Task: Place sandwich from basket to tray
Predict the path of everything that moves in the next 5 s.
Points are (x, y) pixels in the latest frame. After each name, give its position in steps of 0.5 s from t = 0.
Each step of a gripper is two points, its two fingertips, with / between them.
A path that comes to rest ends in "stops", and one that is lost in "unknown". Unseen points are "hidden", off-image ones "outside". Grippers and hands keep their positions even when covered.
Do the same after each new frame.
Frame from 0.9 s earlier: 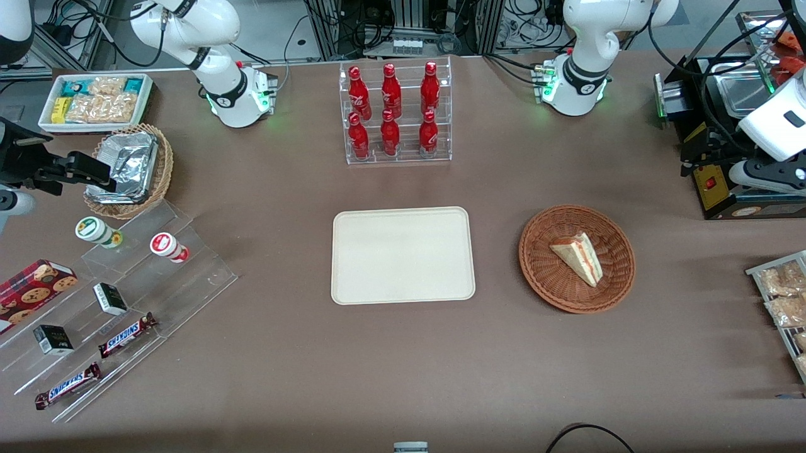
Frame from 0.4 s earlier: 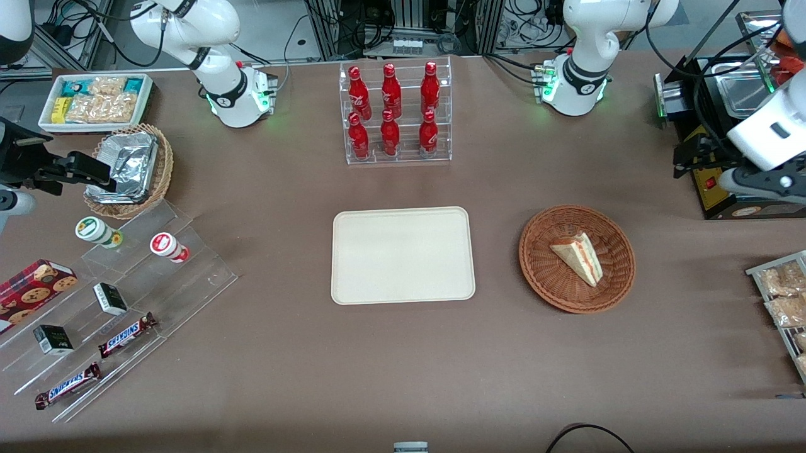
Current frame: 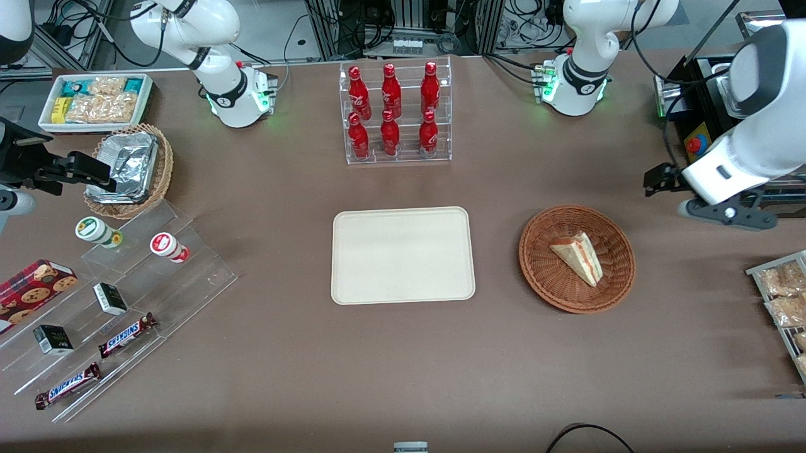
triangular sandwich: (578, 258) (578, 258) (578, 258) (578, 258) (578, 258) (578, 258) (575, 258) (534, 257) (493, 257) (456, 256) (430, 253)
gripper: (649, 193)/(696, 201) (611, 211)/(652, 212) (585, 225)/(621, 215) (568, 248)/(594, 228) (567, 255)/(590, 233) (569, 257)/(589, 235) (575, 254)/(582, 245) (569, 251)/(573, 247) (513, 244)/(519, 241) (446, 239)/(452, 238) (413, 236)/(419, 235)

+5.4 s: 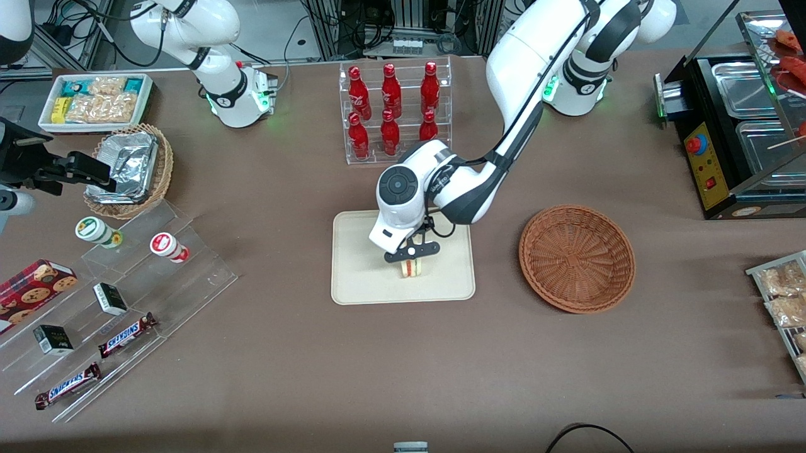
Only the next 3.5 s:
gripper: (406, 237)/(411, 236) (407, 243)/(413, 242) (392, 247)/(420, 241) (387, 240)/(422, 232) (418, 240)/(453, 228) (478, 238)/(517, 227) (542, 222)/(584, 218) (604, 207)/(650, 207)

